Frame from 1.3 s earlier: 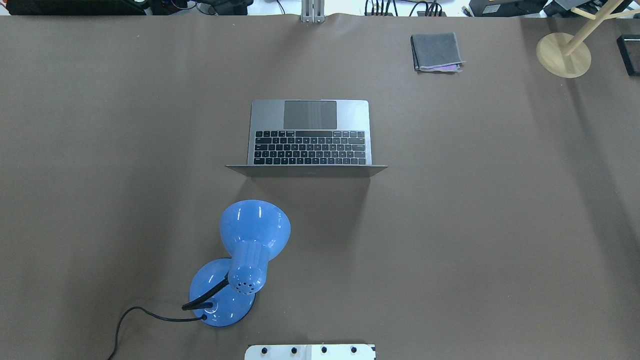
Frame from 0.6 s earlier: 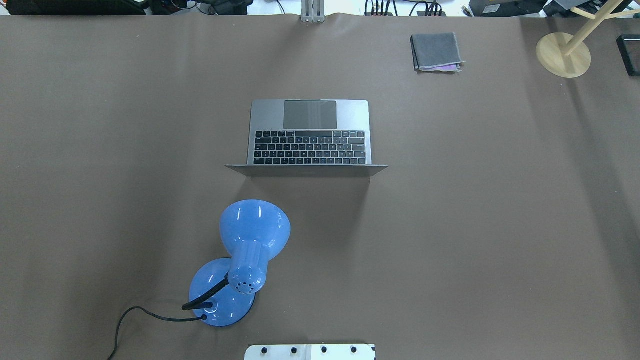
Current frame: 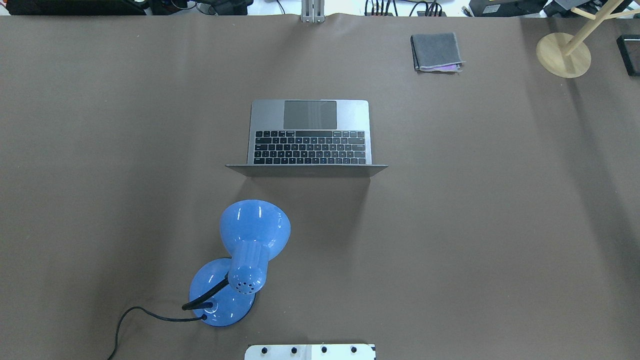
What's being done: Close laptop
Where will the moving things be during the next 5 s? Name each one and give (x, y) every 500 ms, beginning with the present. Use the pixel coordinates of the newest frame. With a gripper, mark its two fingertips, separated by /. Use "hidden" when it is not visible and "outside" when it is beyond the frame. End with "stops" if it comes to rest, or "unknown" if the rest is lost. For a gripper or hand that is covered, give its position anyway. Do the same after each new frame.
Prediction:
left gripper: outside outside outside outside (178, 204)/(182, 201) (203, 212)/(208, 209) (234, 198)/(239, 195) (236, 181)/(240, 178) (237, 163)/(241, 160) (237, 143)/(241, 141) (243, 112)/(247, 110)
right gripper: outside outside outside outside (417, 236)/(413, 233) (394, 228)/(390, 225) (382, 199)/(378, 196) (379, 189)/(375, 187) (375, 179)/(371, 177) (372, 159)/(368, 156) (364, 124)/(360, 122)

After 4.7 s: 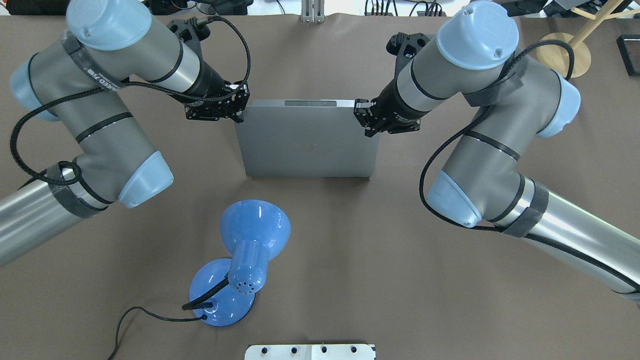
left gripper: (238, 122)/(242, 120) (248, 103)/(252, 101) (254, 104)/(258, 102) (257, 106)/(261, 104) (257, 105)/(261, 103) outside outside outside outside outside outside
right gripper: (370, 136)/(366, 134) (359, 113)/(355, 111) (359, 115)/(355, 114) (359, 115)/(355, 114) (396, 110)/(392, 107) (498, 103)/(494, 100) (584, 98)/(581, 94) outside outside outside outside

